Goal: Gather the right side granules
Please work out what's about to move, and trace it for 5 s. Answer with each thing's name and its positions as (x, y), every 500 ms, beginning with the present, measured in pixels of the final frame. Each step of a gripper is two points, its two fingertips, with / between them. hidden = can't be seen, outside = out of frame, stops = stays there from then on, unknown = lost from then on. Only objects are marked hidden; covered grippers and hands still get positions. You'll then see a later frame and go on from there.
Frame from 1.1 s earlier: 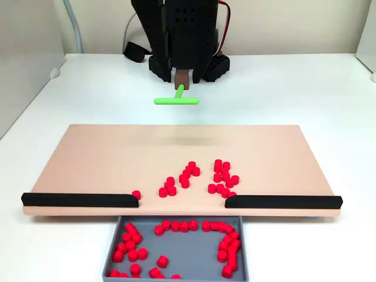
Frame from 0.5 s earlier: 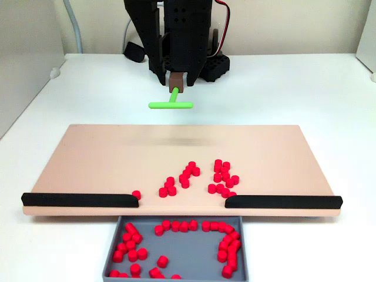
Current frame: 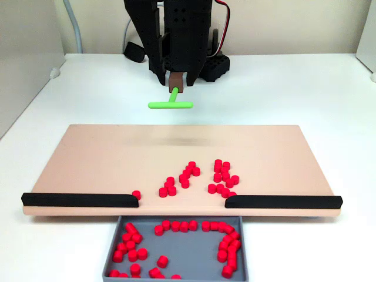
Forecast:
green T-shaped sweeper with brown handle: (173, 93) (174, 93) (175, 93) (174, 94) (167, 99) (137, 117) (111, 136) (98, 158) (102, 169) (104, 175) (110, 178)
gripper: (167, 81)/(175, 81) (167, 81)/(175, 81) (167, 81)/(175, 81) (169, 81)/(177, 81) (157, 87)/(165, 87) (115, 106)/(122, 104) (80, 134)/(85, 130) (62, 156)/(68, 151) (70, 170)/(75, 165) (70, 178)/(75, 173) (80, 181)/(84, 176)

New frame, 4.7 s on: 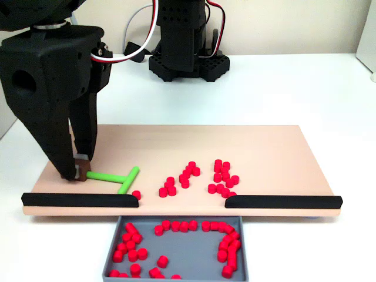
green T-shaped sweeper with brown handle: (105, 177) (113, 179) (121, 181) (128, 182) (138, 183) (145, 183) (146, 183) (122, 174) (143, 120) (161, 98) (175, 86)
red cylindrical granule: (136, 195) (145, 196) (154, 197) (163, 199) (174, 199) (181, 200) stops
red cylindrical granule: (163, 193) (163, 192) (164, 192) (164, 192) (176, 193) (183, 193) stops
red cylindrical granule: (172, 191) (172, 191) (172, 191) (173, 191) (183, 192) (190, 192) stops
red cylindrical granule: (168, 186) (168, 186) (168, 186) (168, 186) (178, 187) (184, 188) stops
red cylindrical granule: (170, 181) (170, 181) (170, 181) (170, 181) (179, 182) (185, 182) stops
red cylindrical granule: (185, 184) (185, 184) (185, 184) (185, 184) (189, 185) (192, 185) stops
red cylindrical granule: (183, 178) (183, 178) (183, 178) (183, 178) (186, 178) (189, 179) stops
gripper: (74, 179)/(79, 174) (83, 182)/(88, 177) (94, 184)/(97, 179) (104, 186)/(108, 180) (114, 188)/(117, 182) (121, 188)/(124, 182) (123, 187)/(126, 182) (94, 182)/(98, 176) (110, 120)/(115, 116) (156, 71)/(164, 71) (174, 70)/(181, 71)

